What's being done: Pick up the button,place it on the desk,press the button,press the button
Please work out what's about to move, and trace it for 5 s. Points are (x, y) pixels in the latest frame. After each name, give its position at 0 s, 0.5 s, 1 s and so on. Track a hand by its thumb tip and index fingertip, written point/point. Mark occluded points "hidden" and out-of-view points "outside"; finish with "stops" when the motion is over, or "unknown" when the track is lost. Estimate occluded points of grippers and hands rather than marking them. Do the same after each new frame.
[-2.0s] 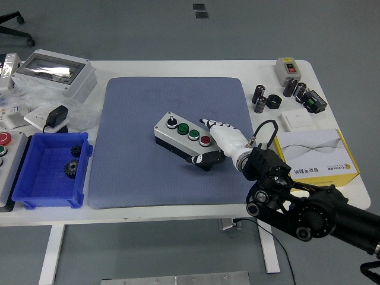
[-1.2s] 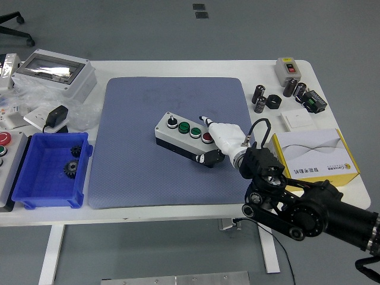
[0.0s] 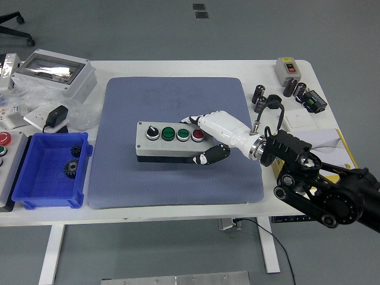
grey push-button control box: (175, 142) (179, 150) (177, 152) (179, 155) (181, 156) (184, 154) (189, 151) (190, 152) (189, 153) (187, 154) (184, 156)
white and black robot hand: (189, 160)/(180, 122) (190, 167)/(184, 131) (189, 167)/(184, 132) (191, 169)/(185, 135) (195, 168)/(186, 134) (199, 165)/(187, 131) (204, 163)/(191, 127) (210, 162)/(197, 126) (215, 163)/(203, 127) (217, 165)/(205, 128) (221, 159)/(212, 121)

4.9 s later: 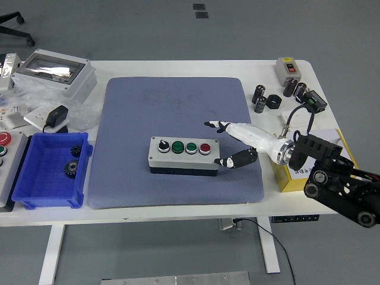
white and black robot hand: (215, 161)/(205, 123) (243, 150)/(239, 113) (226, 156)/(215, 134) (216, 160)/(202, 148) (217, 157)/(202, 146) (223, 158)/(207, 146) (225, 146)/(210, 134) (233, 105)/(225, 85) (249, 103)/(259, 78) (249, 116)/(274, 81) (247, 125)/(273, 85)

